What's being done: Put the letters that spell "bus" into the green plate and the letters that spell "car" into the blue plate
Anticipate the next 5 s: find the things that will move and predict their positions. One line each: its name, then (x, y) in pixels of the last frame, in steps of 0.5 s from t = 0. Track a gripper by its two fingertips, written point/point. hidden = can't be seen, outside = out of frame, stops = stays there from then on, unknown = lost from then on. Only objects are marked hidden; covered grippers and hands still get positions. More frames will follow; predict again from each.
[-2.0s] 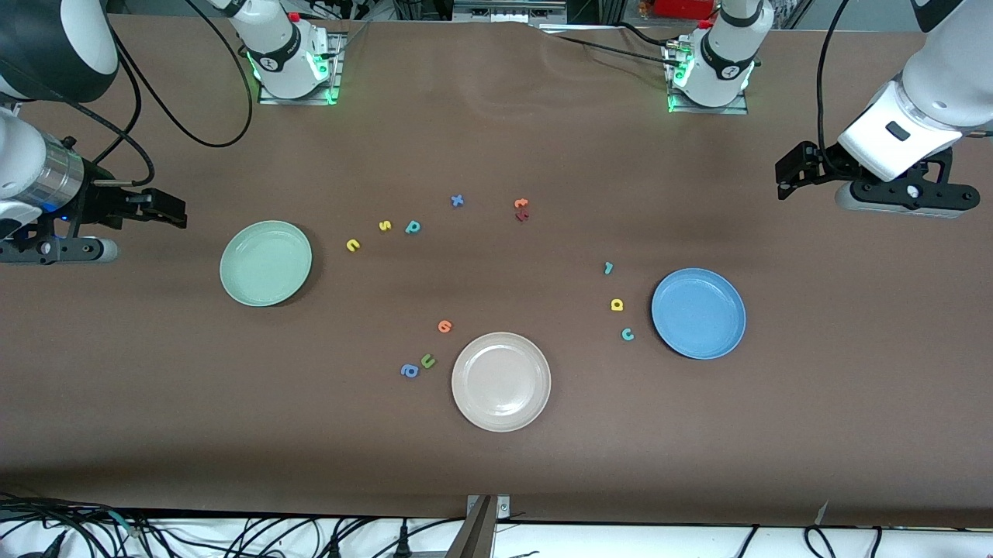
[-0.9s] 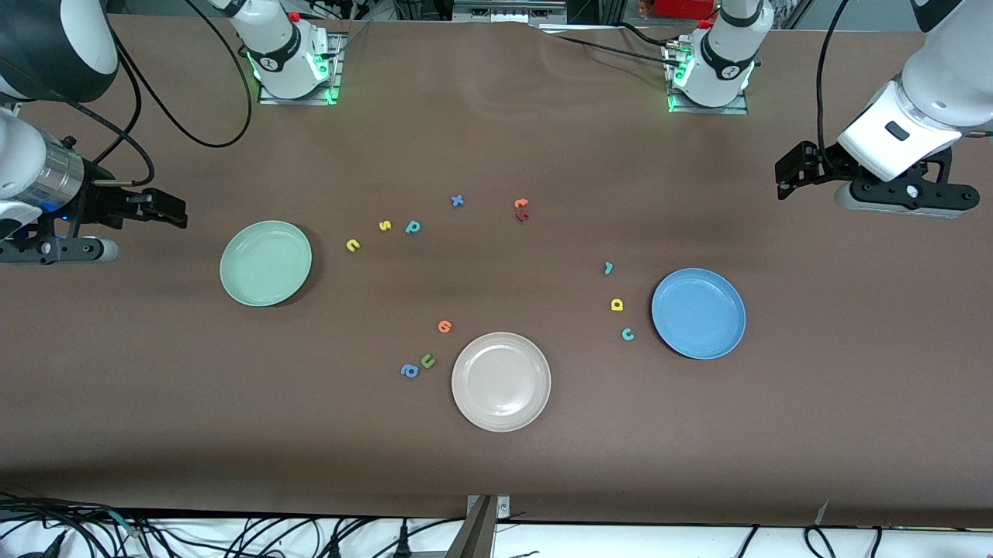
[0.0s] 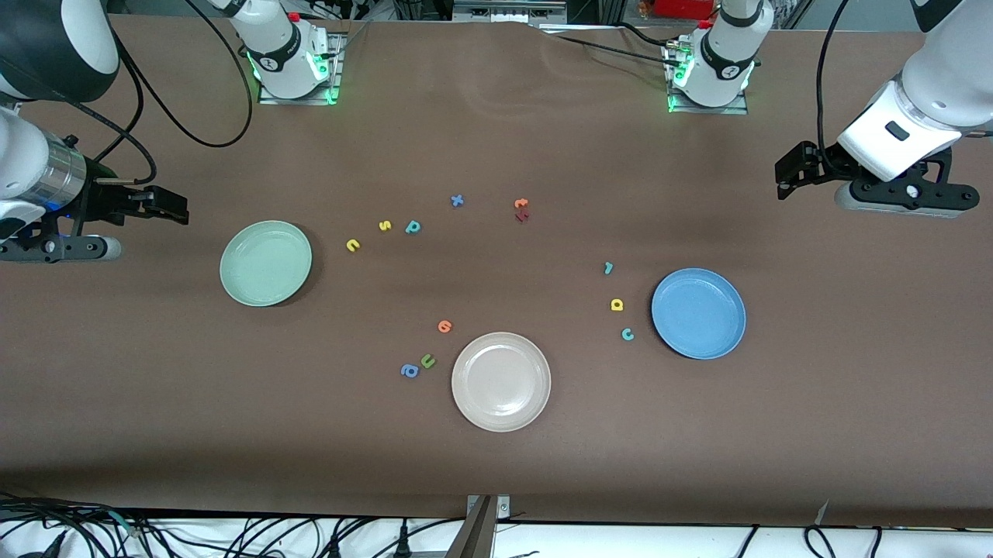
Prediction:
robot's left gripper: (781, 193)/(845, 199) (781, 193)/(845, 199) (781, 193)/(845, 199) (781, 193)/(845, 199) (781, 193)/(845, 199) (781, 193)/(845, 199) (777, 187)/(840, 193) (726, 208)/(783, 218) (657, 268)/(707, 275) (612, 304)/(656, 306) (595, 307)/(634, 310)
robot's right gripper: (128, 221)/(186, 219) (128, 220)/(186, 219) (128, 220)/(186, 219) (128, 220)/(186, 218) (128, 220)/(186, 218) (128, 220)/(186, 218) (129, 220)/(188, 218) (172, 219)/(229, 222) (246, 230)/(295, 242) (299, 229)/(335, 250) (324, 233)/(351, 257)

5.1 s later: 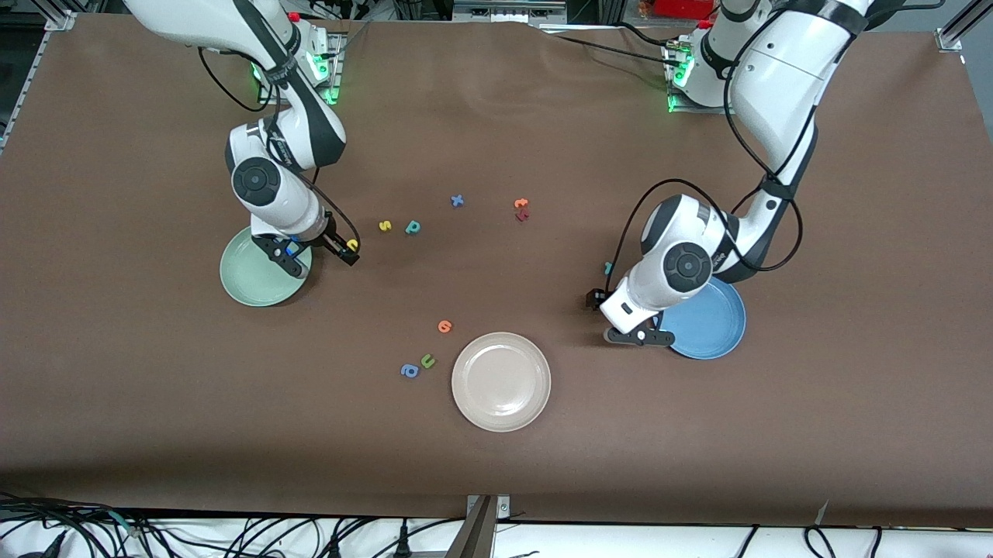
yellow letter u: (352, 245) (352, 245) hidden hidden hidden hidden hidden hidden hidden hidden (242, 271)
robot's left gripper: (595, 305)/(631, 308) (597, 298)/(625, 302) (606, 301)/(620, 303) (615, 303)/(627, 304) (688, 313)/(701, 314) (670, 310)/(706, 315) (611, 300)/(650, 319) (615, 313)/(642, 342) (619, 318)/(637, 342) (624, 330)/(632, 340) (654, 329)/(663, 339)
robot's right gripper: (326, 233)/(353, 257) (334, 233)/(359, 257) (344, 230)/(366, 254) (348, 234)/(365, 252) (351, 236)/(365, 251) (353, 239)/(360, 246) (353, 239)/(360, 246) (341, 236)/(349, 243) (261, 239)/(271, 245) (241, 249)/(252, 253) (231, 248)/(263, 259)

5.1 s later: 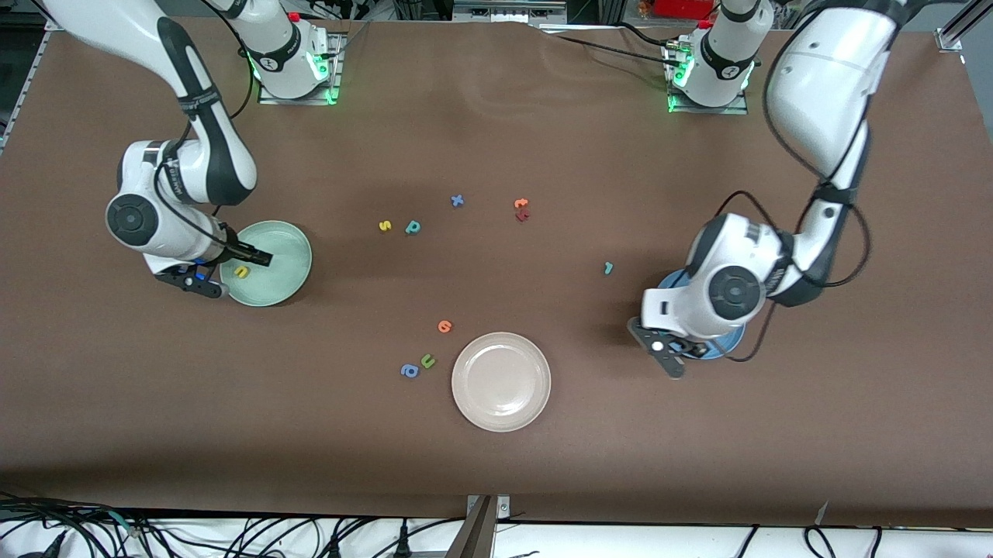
teal letter r: (608, 267) (608, 267) (608, 267) hidden hidden hidden hidden hidden hidden hidden (697, 307)
robot's left gripper: (665, 327)/(674, 337) (690, 310)/(702, 324) (635, 285)/(670, 311) (593, 265)/(630, 281) (593, 253)/(624, 268) (601, 262)/(612, 268) (609, 269)/(616, 273) (674, 287)/(682, 291) (678, 288)/(703, 298) (707, 273)/(758, 286) (776, 241)/(837, 247)
robot's right gripper: (233, 246)/(269, 258) (301, 223)/(336, 245) (356, 209)/(383, 237) (368, 208)/(391, 235) (379, 205)/(400, 230) (379, 208)/(398, 231) (376, 211)/(395, 233) (380, 216)/(394, 233) (383, 220)/(393, 231) (384, 221)/(390, 227) (349, 222)/(356, 228)

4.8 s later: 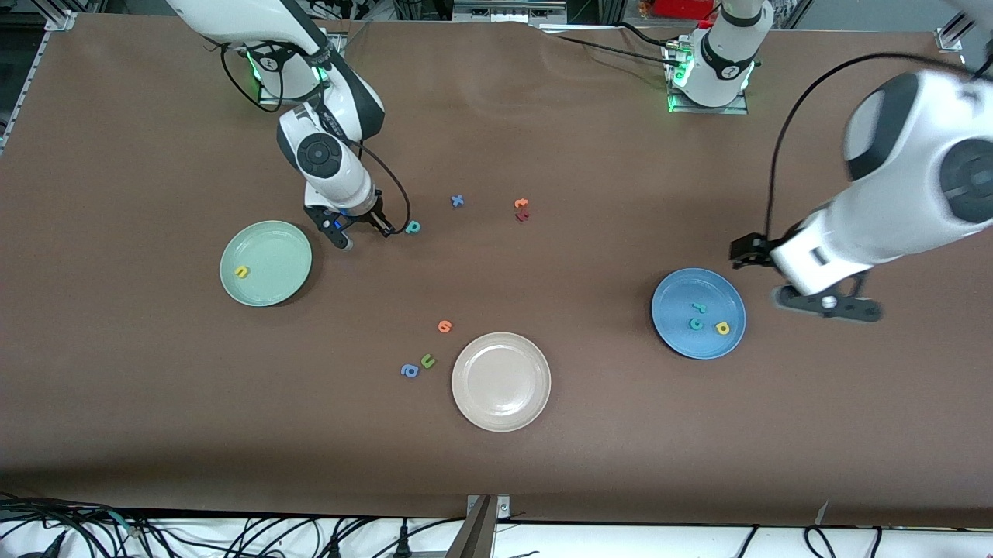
robot's left gripper: (738, 261)/(793, 272) (785, 210)/(849, 216) (800, 203)/(863, 207) stops
robot's right gripper: (380, 221)/(385, 227) (308, 230)/(316, 235) (268, 250)/(276, 253) (261, 253)/(283, 262) (309, 224)/(344, 244) (380, 208)/(407, 233) (408, 210)/(430, 230) (406, 215)/(423, 230) (409, 217)/(425, 232) (414, 221)/(422, 229) (382, 226)/(391, 233)

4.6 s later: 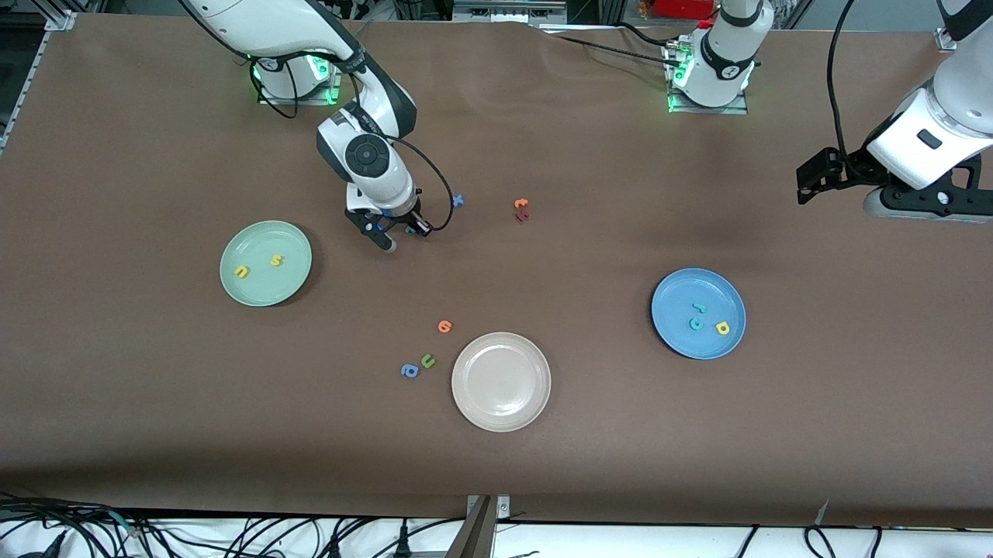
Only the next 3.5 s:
teal letter b: (413, 226) hidden hidden hidden hidden (265, 251) stops
robot's right gripper: (413, 221)/(422, 229) (364, 226)/(374, 234) (260, 236)/(272, 241) (250, 238)/(264, 243) (220, 235)/(262, 249) (187, 221)/(239, 231) (142, 216)/(202, 216) (118, 217)/(178, 216)

